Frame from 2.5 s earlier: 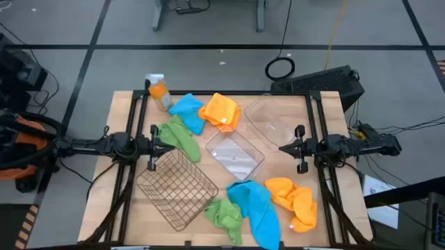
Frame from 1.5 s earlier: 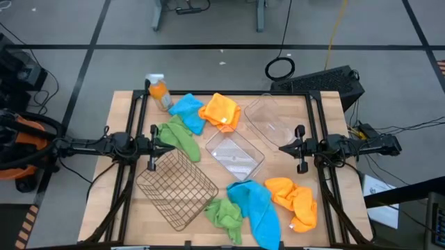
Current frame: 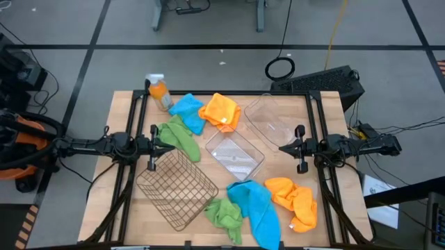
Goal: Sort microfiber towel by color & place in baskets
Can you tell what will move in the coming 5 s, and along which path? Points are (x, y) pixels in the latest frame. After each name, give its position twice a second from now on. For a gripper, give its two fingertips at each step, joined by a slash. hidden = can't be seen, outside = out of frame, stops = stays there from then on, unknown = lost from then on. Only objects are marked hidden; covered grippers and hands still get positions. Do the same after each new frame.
robot's left gripper: (175, 148)/(175, 149) (175, 148)/(175, 149) (175, 148)/(175, 149) (175, 148)/(175, 149) (175, 148)/(175, 149) (175, 148)/(175, 149) (175, 148)/(175, 149) (175, 148)/(175, 149) (175, 148)/(175, 149) (175, 148)/(175, 149) (169, 137)/(169, 138)
robot's right gripper: (279, 149)/(279, 149) (279, 149)/(279, 149) (279, 149)/(279, 149) (279, 149)/(279, 149) (279, 148)/(279, 148) (279, 148)/(279, 148) (281, 145)/(281, 145) (283, 131)/(283, 131) (271, 127)/(271, 127) (257, 135)/(257, 135) (249, 144)/(249, 144)

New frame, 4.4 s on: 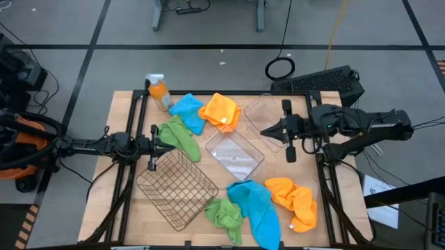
robot's left gripper: (175, 148)/(175, 149) (171, 139)/(172, 140) (159, 126)/(159, 128) (183, 142)/(183, 144) (204, 159)/(204, 160) (215, 179)/(215, 181) (214, 187)/(214, 189) stops
robot's right gripper: (259, 134)/(259, 134) (250, 142)/(250, 142) (248, 145)/(248, 145) (243, 151)/(243, 151) (256, 169)/(256, 169) (265, 192)/(265, 192) (264, 207)/(264, 207) (260, 212)/(261, 200) (260, 212)/(260, 193) (261, 212)/(261, 201) (260, 210)/(260, 209)

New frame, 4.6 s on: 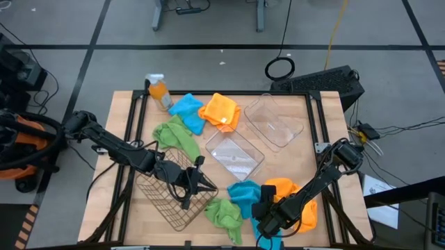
blue microfiber towel: (257, 210) (253, 203) (250, 196) (247, 190) (245, 183) (241, 177) (234, 173) (228, 177) (223, 186) (217, 196) (218, 199)
robot's left gripper: (216, 189)/(216, 191) (216, 189)/(216, 191) (222, 191)/(221, 193) (229, 189)/(229, 190) (230, 182)/(227, 198) (228, 179)/(226, 202) (227, 184)/(224, 206) (201, 189)/(197, 212) (205, 185)/(202, 206) (217, 187)/(213, 208) (223, 193)/(220, 212)
robot's right gripper: (260, 212)/(260, 203) (260, 210)/(260, 209) (259, 202)/(259, 201) (258, 194)/(258, 193) (257, 186)/(257, 186) (250, 181)/(250, 179) (242, 178)/(243, 176) (236, 190)/(236, 188) (219, 199)/(219, 197) (216, 193)/(216, 192) (216, 193)/(216, 192)

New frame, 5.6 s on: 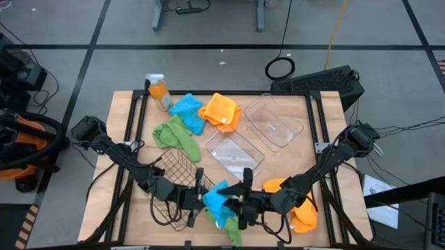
blue microfiber towel: (219, 203) (218, 196) (218, 188) (218, 192) (219, 196) (221, 199) (219, 199) (213, 193) (207, 188) (198, 186) (188, 185)
robot's left gripper: (222, 203)/(222, 204) (220, 196)/(220, 197) (219, 185)/(219, 187) (219, 192)/(219, 193) (218, 189)/(217, 201) (218, 189)/(216, 209) (223, 194)/(221, 214) (222, 201)/(222, 202) (209, 188)/(209, 189) (197, 182)/(197, 183) (188, 186)/(188, 188)
robot's right gripper: (216, 197)/(216, 189) (232, 201)/(240, 182) (223, 198)/(231, 179) (216, 197)/(219, 185) (218, 191)/(218, 189) (219, 189)/(219, 189) (216, 192)/(216, 191) (216, 193)/(217, 189) (217, 199)/(219, 184) (225, 204)/(226, 190) (224, 199)/(226, 187)

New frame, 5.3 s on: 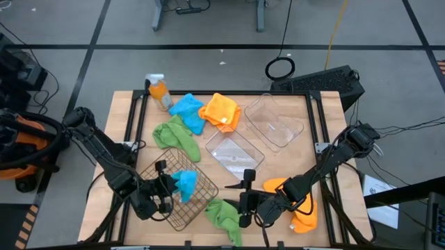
blue microfiber towel: (183, 184) (178, 178) (174, 174) stops
robot's left gripper: (183, 183)/(183, 184) (178, 175)/(179, 176) (175, 169)/(176, 170) (172, 169)/(175, 175) (168, 171)/(171, 178) (170, 167)/(173, 173) (166, 162)/(171, 174) (172, 146)/(177, 160) (174, 122)/(182, 135) (184, 101)/(190, 114) (185, 98)/(190, 108)
robot's right gripper: (224, 198)/(225, 187) (223, 198)/(225, 187) (224, 198)/(225, 187) (224, 198)/(225, 187) (224, 198)/(225, 187) (224, 198)/(226, 187) (225, 198)/(226, 187) (224, 197)/(226, 186) (223, 192)/(224, 181) (219, 180)/(222, 170) (217, 167)/(220, 157)

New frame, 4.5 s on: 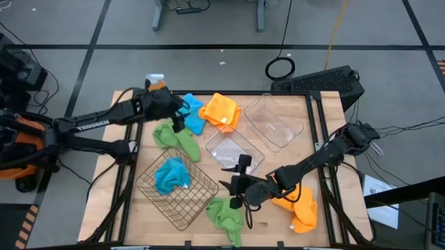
blue microfiber towel: (188, 113) (188, 113) (189, 114) (189, 115) (190, 112) (194, 116) (198, 143) (201, 159) (202, 162) (202, 166) (203, 168)
robot's left gripper: (184, 101)/(189, 113) (185, 98)/(190, 108) (185, 103)/(191, 112) (189, 109)/(191, 114) (190, 106)/(190, 107) (191, 108)/(191, 109) (192, 138)/(192, 138) (195, 157)/(195, 158) (198, 159)/(198, 160) (198, 153)/(198, 154) (199, 147)/(199, 149)
robot's right gripper: (219, 180)/(221, 169) (217, 167)/(220, 157) (217, 166)/(220, 156) (217, 166)/(220, 157) (217, 166)/(221, 157) (217, 162)/(220, 153) (209, 162)/(212, 152) (205, 171)/(209, 160) (213, 174)/(221, 158) (209, 189)/(212, 172) (208, 191)/(208, 178)

